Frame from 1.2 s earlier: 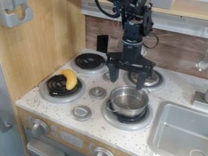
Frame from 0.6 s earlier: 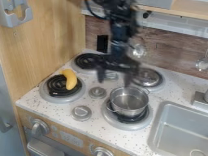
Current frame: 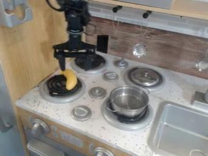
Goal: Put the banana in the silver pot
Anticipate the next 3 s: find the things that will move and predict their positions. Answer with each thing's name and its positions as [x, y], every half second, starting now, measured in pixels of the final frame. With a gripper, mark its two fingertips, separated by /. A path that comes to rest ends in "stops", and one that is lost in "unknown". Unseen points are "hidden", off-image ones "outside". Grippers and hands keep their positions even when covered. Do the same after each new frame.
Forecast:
yellow banana: [70, 78] [70, 78] [72, 78] [91, 80] [120, 83] [142, 88] [139, 97]
black robot gripper: [63, 71]/[86, 70] [62, 78]/[84, 77] [64, 86]/[83, 84] [82, 87]/[99, 87] [112, 89]/[128, 91] [135, 92]/[149, 97] [130, 101]/[146, 106]

